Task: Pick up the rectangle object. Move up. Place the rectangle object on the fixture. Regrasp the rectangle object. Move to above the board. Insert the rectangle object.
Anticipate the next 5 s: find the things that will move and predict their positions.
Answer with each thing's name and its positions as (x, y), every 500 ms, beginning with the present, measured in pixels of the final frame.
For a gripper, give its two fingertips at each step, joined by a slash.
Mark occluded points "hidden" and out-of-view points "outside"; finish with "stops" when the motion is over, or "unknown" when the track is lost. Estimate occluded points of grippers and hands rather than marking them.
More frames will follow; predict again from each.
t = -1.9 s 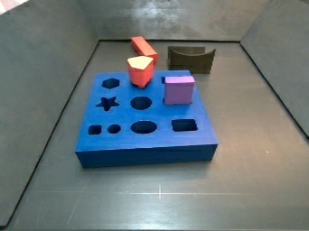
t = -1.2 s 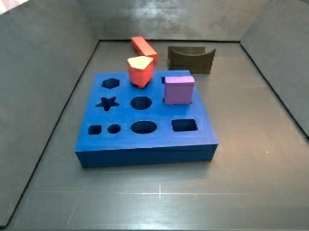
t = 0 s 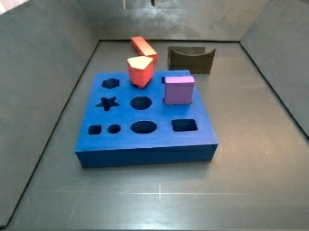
red rectangular block: (144, 50) (144, 50) (144, 50) (144, 50) (143, 50) (143, 50) (141, 51) (140, 50) (142, 44) (141, 33) (142, 21)
gripper: (153, 7)/(127, 10) (151, 21)/(128, 26) (150, 33)/(127, 38) (148, 43)/(126, 48) (147, 49)/(126, 55) (147, 49)/(126, 55) (140, 51)/(130, 54) (141, 51)/(131, 53) (143, 44)/(133, 46) (142, 33)/(132, 35) (143, 21)/(132, 23)

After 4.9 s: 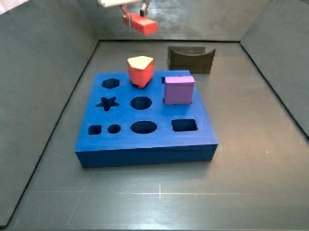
red rectangular block: (142, 24) (142, 9) (142, 1) (144, 1) (151, 1) (161, 2) (173, 1) (183, 3) (189, 11) (194, 18) (194, 34)
gripper: (143, 24)/(132, 27) (142, 9)/(131, 11) outside outside (158, 3)/(144, 1) (168, 4)/(153, 3) (181, 6)/(166, 6) (193, 5)/(178, 7) (203, 5)/(188, 7) (201, 25)/(187, 25) (199, 48)/(186, 47)

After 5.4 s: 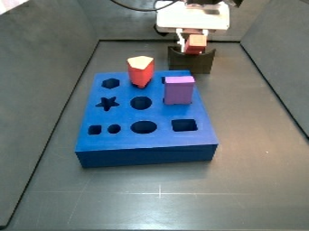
gripper: (199, 55)/(186, 55) (209, 49)/(180, 48) (214, 26)/(182, 26) (224, 7)/(189, 5) outside outside outside outside outside outside (217, 10)/(183, 10)

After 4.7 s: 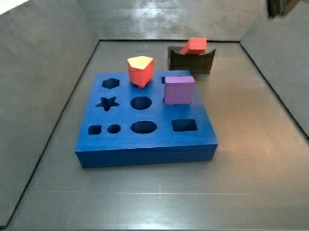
red rectangular block: (193, 49) (193, 49) (193, 49) (193, 39) (191, 21) (186, 12) (181, 2) (167, 2) (156, 7) (152, 13) (146, 39)
gripper: outside (215, 22)/(182, 22) (211, 44)/(180, 45) (203, 39)/(189, 40) (203, 11)/(188, 12) outside outside outside outside outside outside

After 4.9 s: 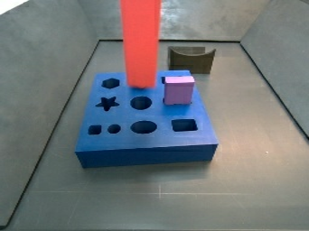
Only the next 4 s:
red rectangular block: (141, 38) (167, 45) (185, 61) (202, 77) (209, 81) (198, 87) (188, 99) (184, 112) (183, 119)
blue board with shaped holes: (145, 118) (145, 118) (145, 118) (145, 118) (145, 118) (143, 119) (140, 122) (137, 125) (137, 126)
red three-prong peg: (141, 72) (141, 72) (141, 72) (141, 72) (141, 72) (140, 72) (139, 74) (137, 76) (136, 77)
purple block: (179, 90) (179, 90) (179, 90) (179, 90) (179, 90) (178, 91) (175, 95) (173, 97) (173, 98)
gripper: outside (188, 8)/(153, 6) (209, 28)/(177, 26) (219, 64)/(191, 62) (227, 65)/(202, 65) (208, 66)/(182, 66) (202, 85)/(174, 85) (197, 103)/(171, 103) (196, 107)/(171, 107)

